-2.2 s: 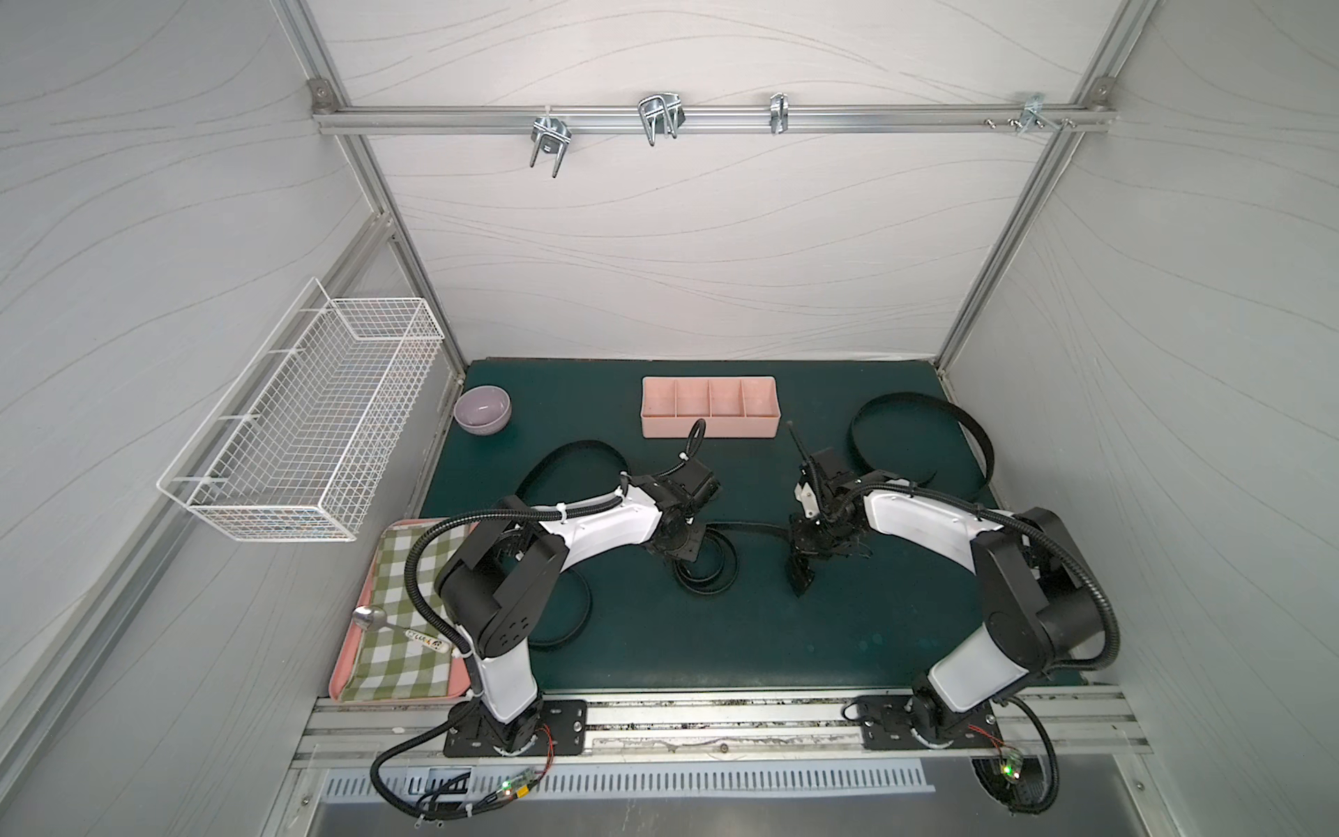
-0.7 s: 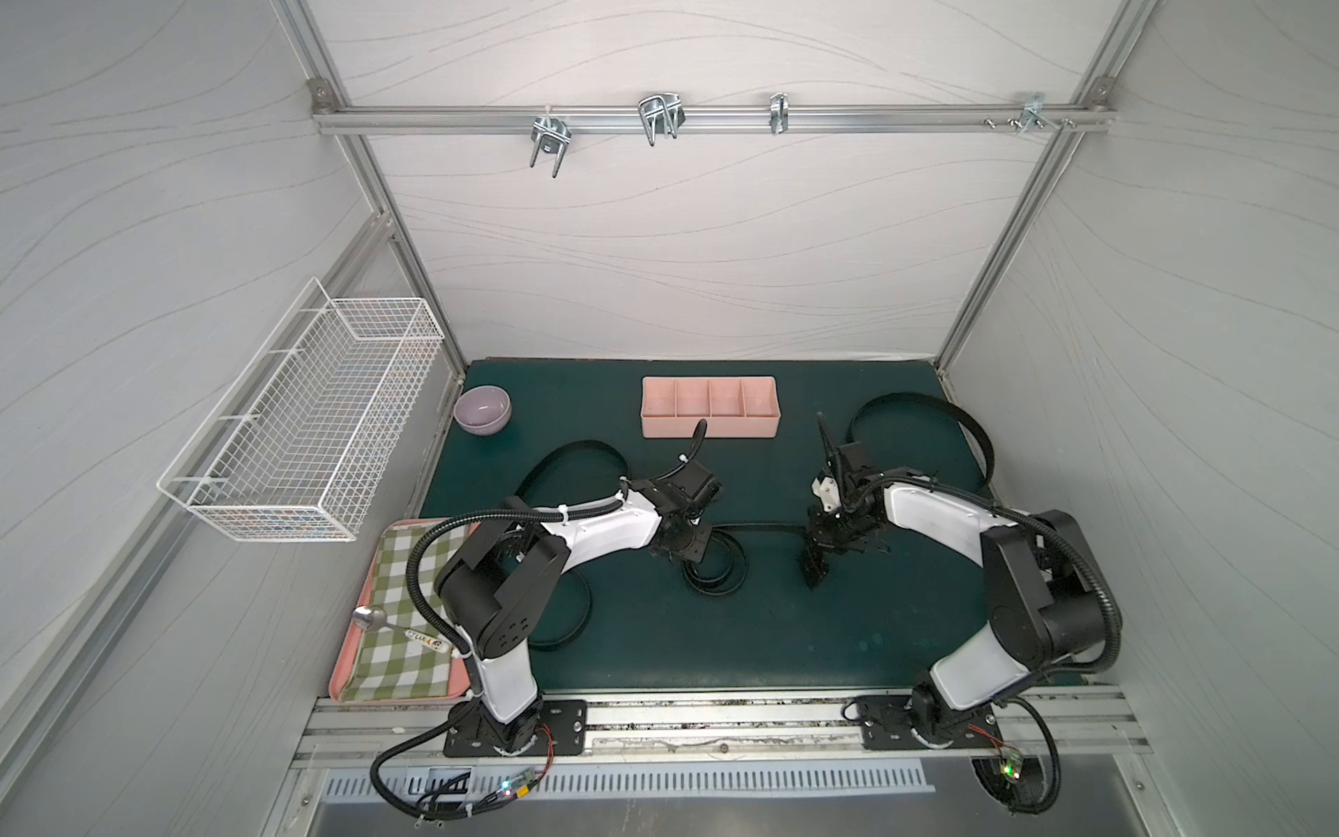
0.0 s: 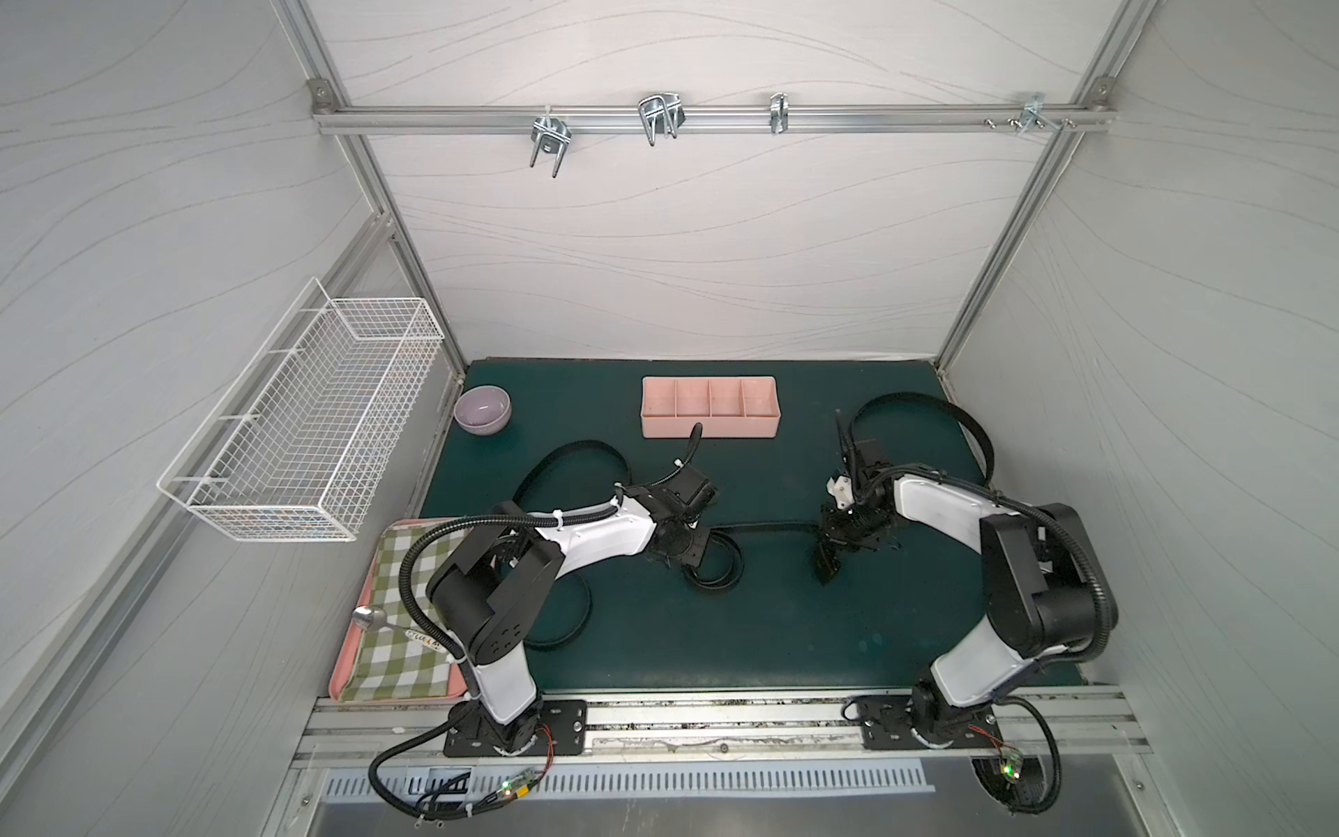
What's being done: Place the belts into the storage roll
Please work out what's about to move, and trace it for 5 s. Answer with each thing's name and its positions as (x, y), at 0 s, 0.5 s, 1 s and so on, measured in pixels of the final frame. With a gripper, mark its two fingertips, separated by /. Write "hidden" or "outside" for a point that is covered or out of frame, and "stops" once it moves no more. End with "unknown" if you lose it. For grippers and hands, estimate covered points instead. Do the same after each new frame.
black belt: (743, 555) (741, 552) (731, 550) (723, 555) stops
left gripper: (684, 563)/(695, 565) (678, 567)/(688, 569) (672, 563)/(682, 565) (677, 550)/(688, 552) (680, 544)/(690, 546) (680, 542)/(690, 544) (681, 540)/(691, 542) (685, 540)/(696, 542) (690, 540)/(700, 542) (704, 542)/(715, 544) (718, 544)/(728, 546)
right gripper: (820, 542)/(829, 544) (826, 542)/(835, 544) (801, 554)/(809, 556) (770, 581)/(781, 592) (747, 542)/(768, 560) (734, 517)/(759, 538) (725, 539)/(749, 560) (723, 537)/(746, 555) (720, 534)/(743, 551) (735, 540)/(749, 556) (745, 541)/(759, 555)

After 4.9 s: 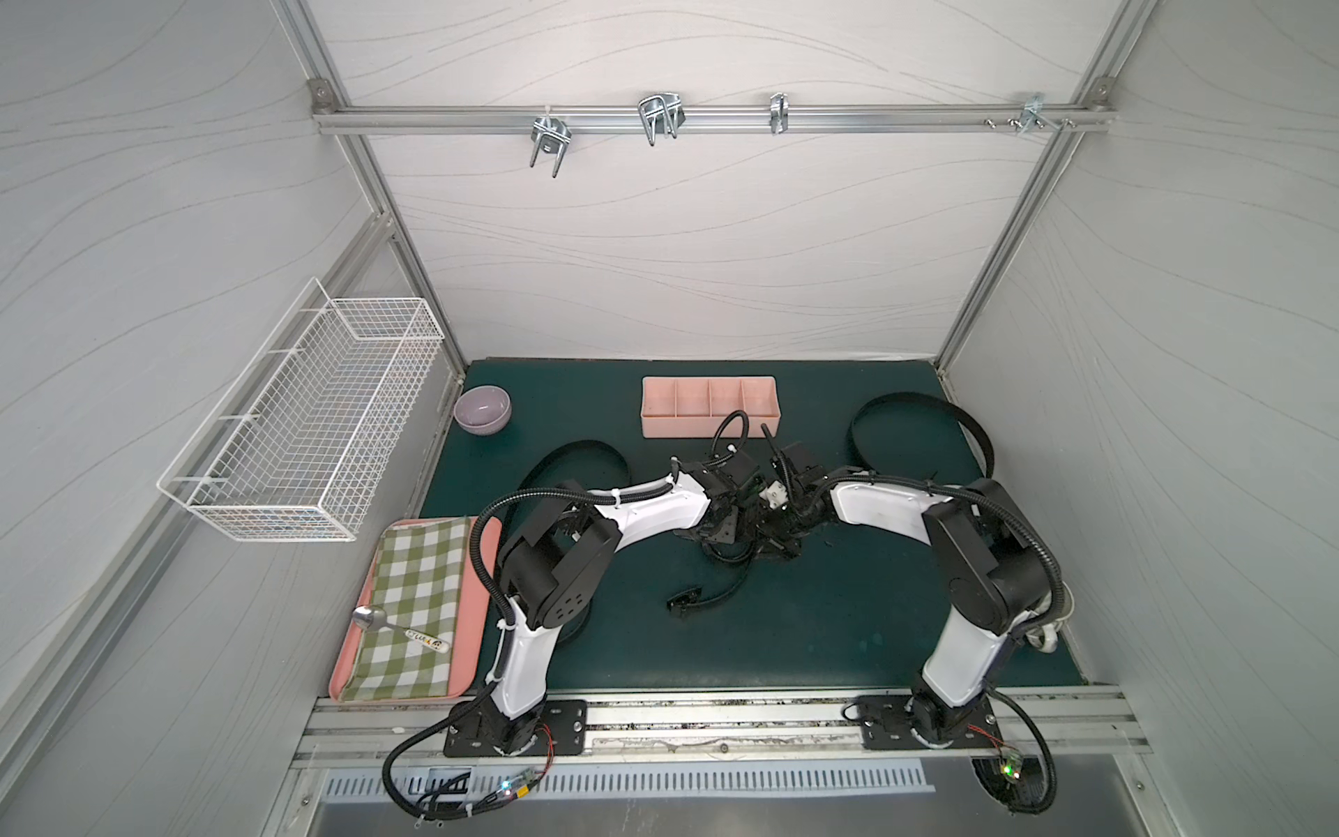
black belt: (720, 559) (718, 559) (718, 562) (729, 560) (745, 555) (746, 565) (738, 576) stops
left gripper: (718, 544)/(728, 546) (718, 544)/(728, 546) (718, 560)/(733, 555) (719, 588)/(729, 573) (713, 619)/(718, 601) (705, 573)/(712, 555) (708, 578)/(717, 563) (711, 581)/(722, 569) (717, 584)/(727, 575) stops
right gripper: (745, 540)/(759, 555) (745, 544)/(759, 559) (750, 546)/(764, 560) (760, 541)/(772, 551) (768, 529)/(778, 536) (763, 543)/(775, 545) (754, 551)/(766, 553) (752, 554)/(765, 556) (754, 553)/(768, 555) (764, 554)/(782, 561) (770, 557)/(793, 569)

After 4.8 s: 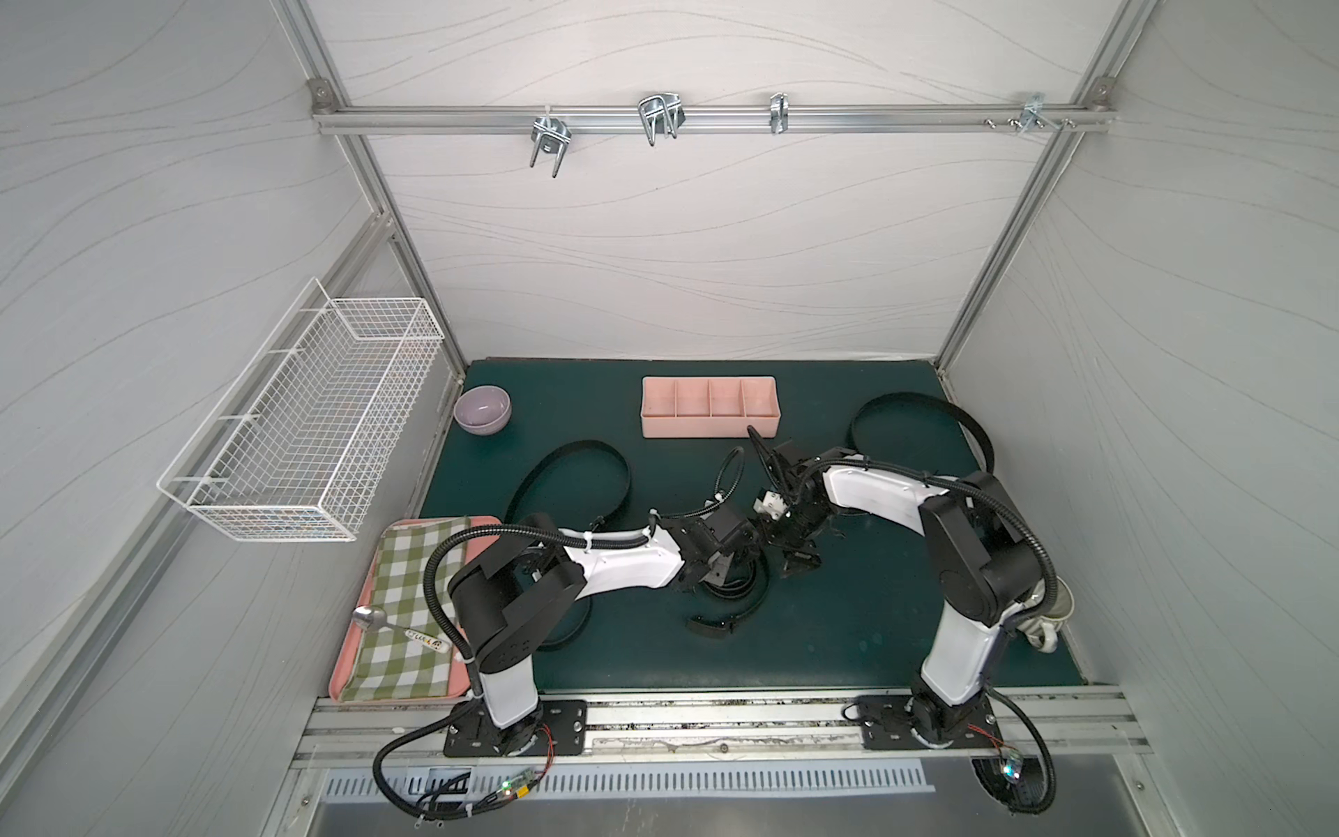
black belt: (732, 584) (730, 584) (727, 584) (720, 582) (716, 582) (721, 577) (741, 549) (759, 511) (768, 521) (772, 530) (772, 531)
left gripper: (720, 586)/(730, 578) (720, 584)/(730, 576) (719, 583)/(730, 575) (718, 581)/(729, 574) (715, 582)/(726, 576) (705, 583)/(716, 570) (691, 561)/(698, 523) (715, 551)/(726, 518) (745, 535)/(756, 503) (753, 538)/(765, 515) (751, 540)/(764, 521)
right gripper: (774, 557)/(797, 569) (765, 558)/(788, 569) (756, 573)/(779, 583) (748, 580)/(769, 591) (741, 581)/(761, 593) (743, 572)/(760, 582) (764, 549)/(775, 555) (779, 515)/(789, 519) (791, 525)/(801, 529) stops

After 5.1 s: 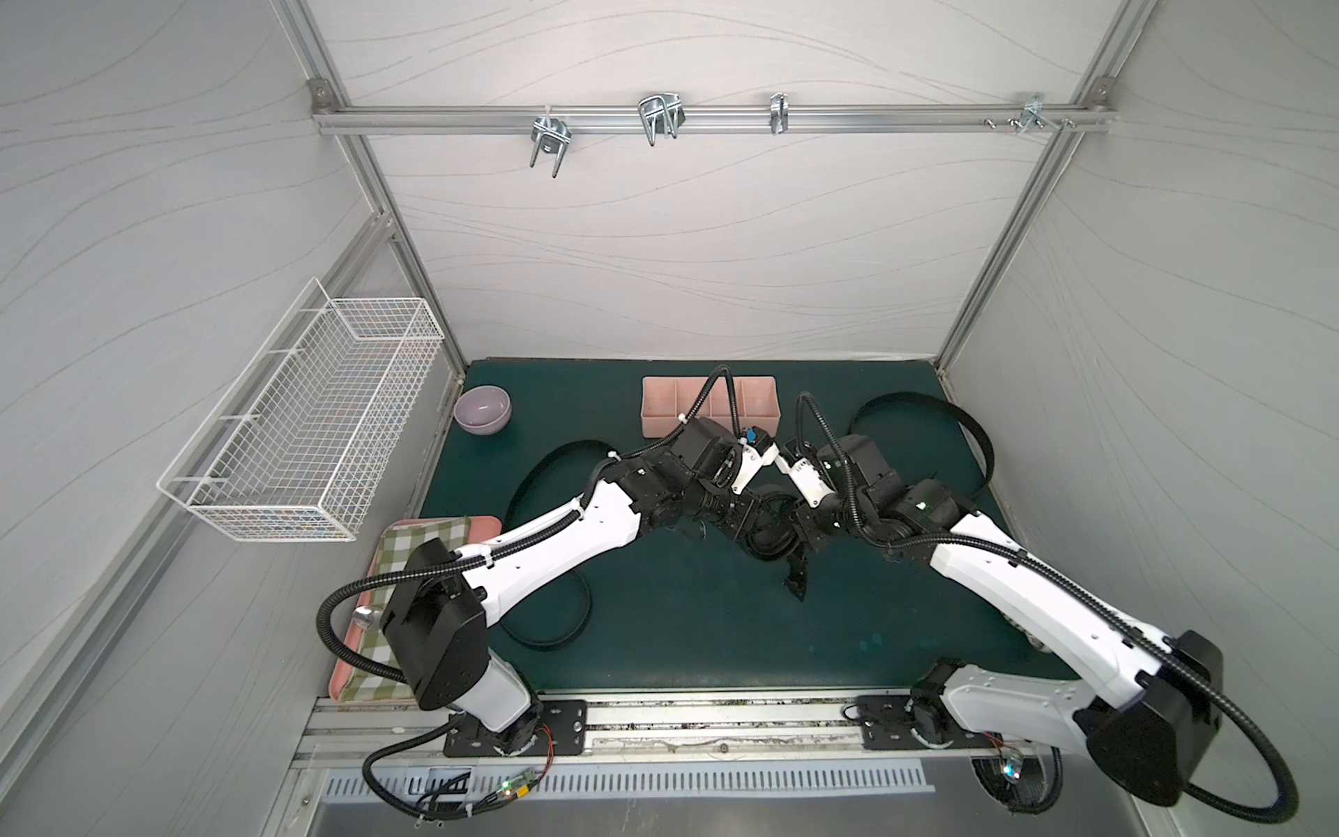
black belt: (772, 531) (769, 526) (766, 520) (765, 513) (771, 503) (776, 496) (774, 498) (774, 500) (783, 503) (791, 508) (788, 526)
left gripper: (751, 540)/(764, 521) (756, 538)/(769, 517) (760, 537)/(774, 514) (765, 534)/(780, 509) (773, 524)/(788, 499) (776, 519)/(791, 492) (770, 527)/(791, 494) (761, 536)/(787, 496) (754, 548)/(777, 508) (748, 559)/(768, 519) (758, 557)/(775, 524)
right gripper: (795, 531)/(806, 536) (791, 525)/(799, 533) (788, 518)/(792, 531) (785, 511)/(786, 528) (785, 501)/(785, 518) (789, 496)/(787, 513) (789, 496)/(787, 513) (785, 498)/(783, 515) (793, 503)/(792, 520) (801, 510)/(801, 526) (801, 525)/(804, 540)

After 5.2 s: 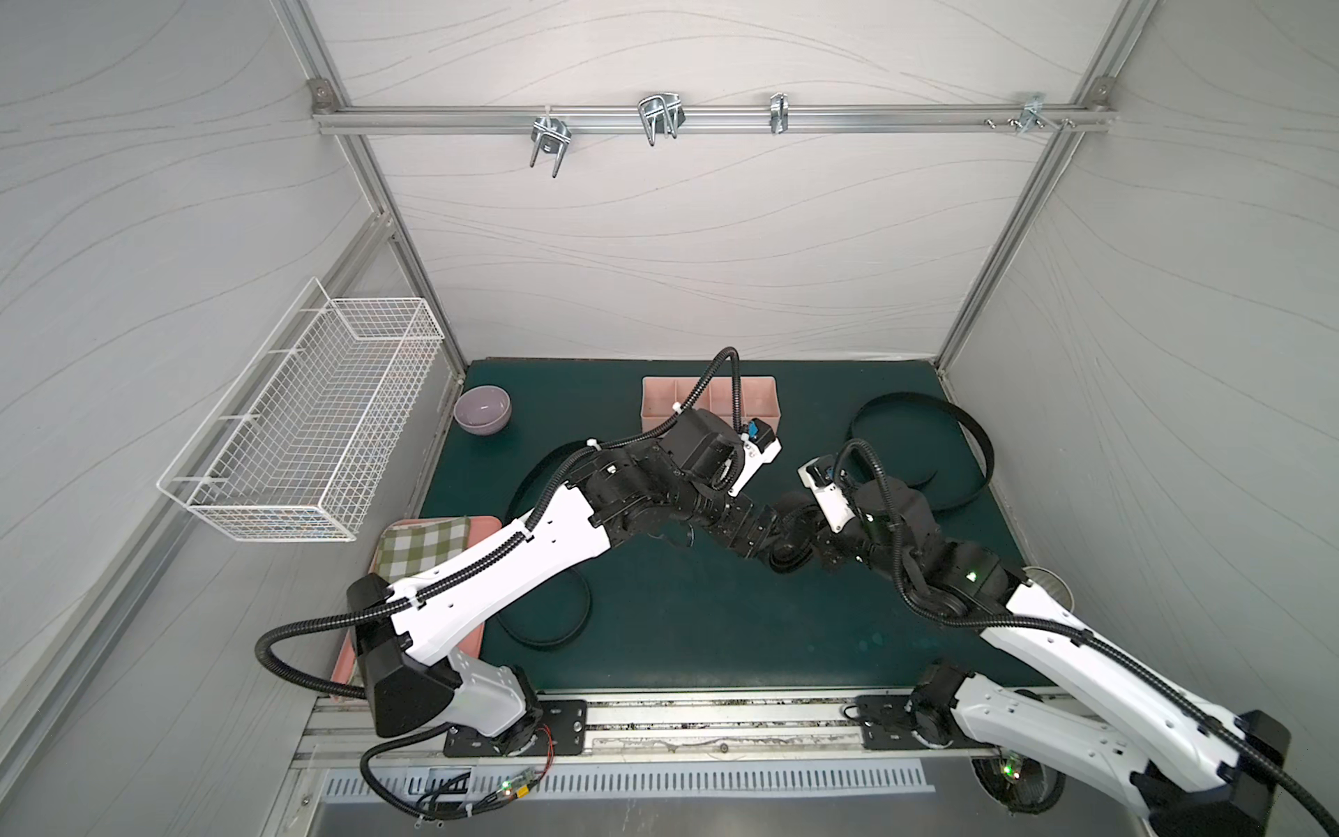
black belt: (787, 534) (787, 531) (787, 532) (787, 534) (777, 524) (765, 512) (760, 498) (755, 483) (711, 436) (667, 389) (653, 362)
left gripper: (761, 557)/(778, 525) (764, 558)/(783, 528) (764, 555)/(782, 529) (764, 552)/(780, 529) (758, 542)/(777, 518) (750, 531)/(771, 506) (748, 518)/(769, 491) (745, 504)/(766, 477) (703, 452)/(722, 434) (661, 400)/(678, 391) (649, 370)/(665, 366)
right gripper: (801, 531)/(806, 546) (801, 531)/(806, 546) (801, 531)/(806, 548) (804, 529)/(811, 552) (813, 513)/(824, 545) (822, 505)/(835, 542) (823, 522)/(837, 555) (824, 538)/(839, 567) (810, 537)/(829, 563) (795, 536)/(818, 559) (797, 527)/(820, 552)

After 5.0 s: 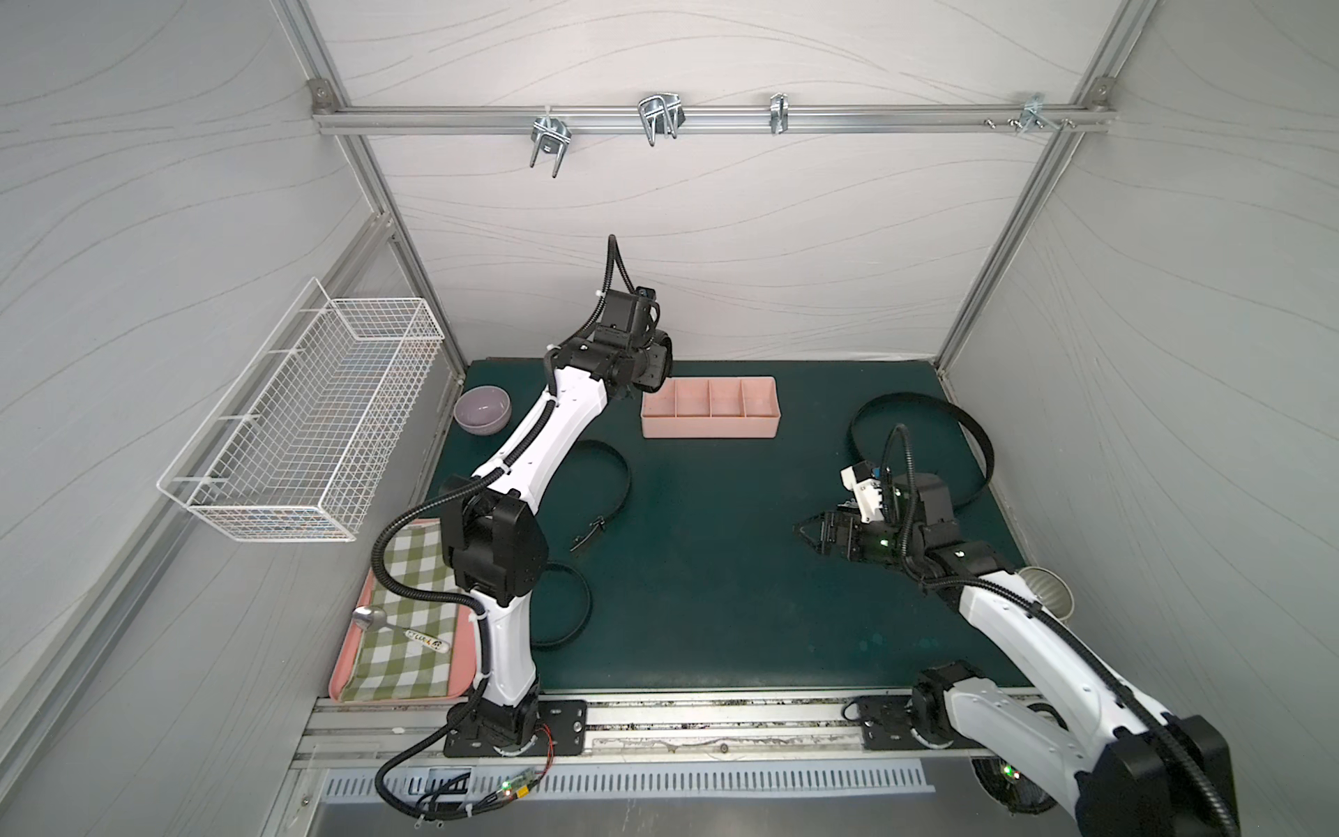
black belt: (653, 362) (655, 370) (657, 385) stops
black belt: (563, 542) (563, 542) (563, 542) (563, 542) (563, 542) (563, 542) (563, 542) (563, 542) (589, 540) (632, 536) (675, 532)
left gripper: (649, 370)/(665, 366) (651, 381)/(667, 377) (651, 396)/(667, 392) (652, 400)/(669, 395) (650, 399)/(671, 393) (646, 398)/(674, 389) (610, 513)/(623, 490) (595, 578)/(605, 553) (603, 587)/(613, 568) (621, 589)/(631, 572) (639, 592)/(649, 577)
right gripper: (797, 527)/(820, 552) (795, 527)/(820, 552) (795, 527)/(820, 552) (795, 527)/(820, 552) (799, 520)/(823, 543) (803, 511)/(826, 531) (680, 503)/(698, 518) (618, 494)/(629, 505) (648, 499)/(657, 507) (714, 512)/(724, 518) (780, 525)/(790, 529)

